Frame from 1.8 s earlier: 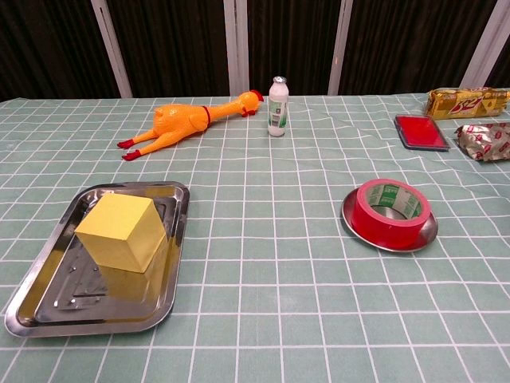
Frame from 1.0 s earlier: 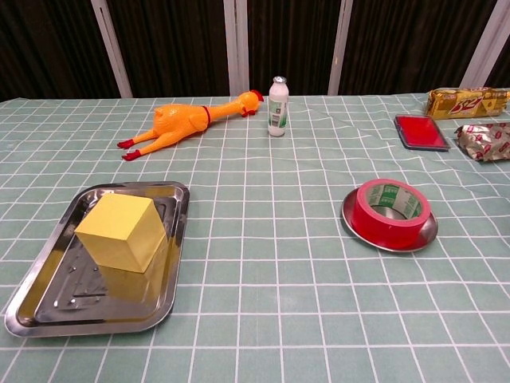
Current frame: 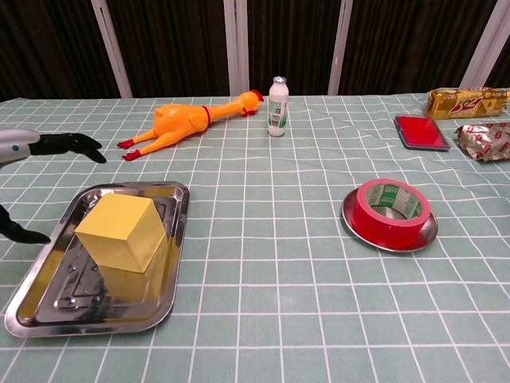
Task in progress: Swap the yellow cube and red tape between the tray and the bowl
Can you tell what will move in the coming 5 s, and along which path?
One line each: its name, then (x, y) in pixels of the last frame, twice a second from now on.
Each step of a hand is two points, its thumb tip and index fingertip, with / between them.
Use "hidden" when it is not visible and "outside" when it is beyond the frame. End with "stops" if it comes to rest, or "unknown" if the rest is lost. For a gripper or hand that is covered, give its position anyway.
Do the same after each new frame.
yellow cube: (122, 231) (122, 231) (133, 204) (170, 172) (229, 164) (258, 183) stops
left robot hand: (49, 240)/(105, 161) (96, 251)/(146, 176) (113, 221)/(152, 159) (154, 186)/(184, 135) (217, 182)/(245, 133) (251, 197)/(288, 138) outside outside outside outside outside
right robot hand: outside outside outside outside outside outside outside (439, 231)/(403, 144) (422, 233)/(387, 155) (407, 235)/(374, 166) (397, 231)/(371, 174)

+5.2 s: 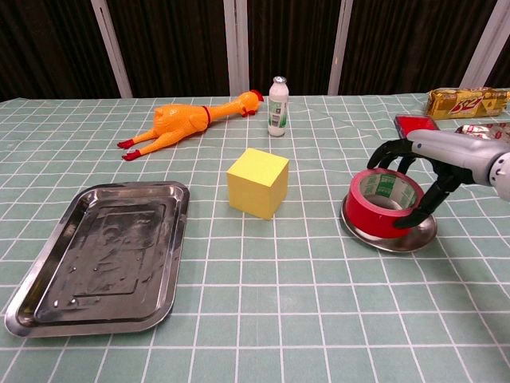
yellow cube: (258, 183) (258, 183) (258, 183) (258, 183) (258, 183) (258, 183) (257, 184) (257, 183) (269, 171) (340, 164) (383, 181)
red tape roll: (384, 203) (371, 216) (303, 266) (273, 263) (277, 266) stops
right robot hand: (394, 224)/(368, 168) (386, 244)/(351, 175) (319, 300)/(278, 221) (286, 295)/(248, 207) (294, 258)/(256, 152) (293, 211)/(271, 125) (266, 208)/(255, 139) (250, 196)/(248, 144) (262, 181)/(264, 139) (338, 174)/(335, 129) (386, 191)/(377, 145)

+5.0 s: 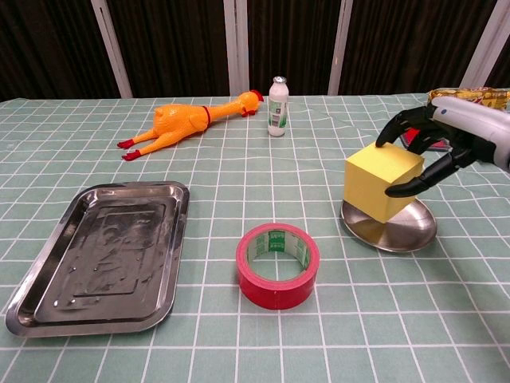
yellow cube: (383, 181) (391, 205) stops
red tape roll: (277, 266) (277, 266) (277, 266) (277, 266) (277, 266) (277, 266) (277, 266) (277, 266) (273, 245) (165, 195) (99, 223)
left robot hand: outside outside outside (68, 205)/(120, 120) (186, 252)/(245, 170) (247, 278)/(319, 203) (254, 298)/(324, 228) (257, 309)/(326, 243) (261, 282)/(316, 223) (156, 231)/(209, 169) (87, 255)/(137, 197)
right robot hand: (386, 191)/(377, 145) (410, 203)/(395, 143) (439, 186)/(423, 93) outside outside outside outside outside outside outside outside

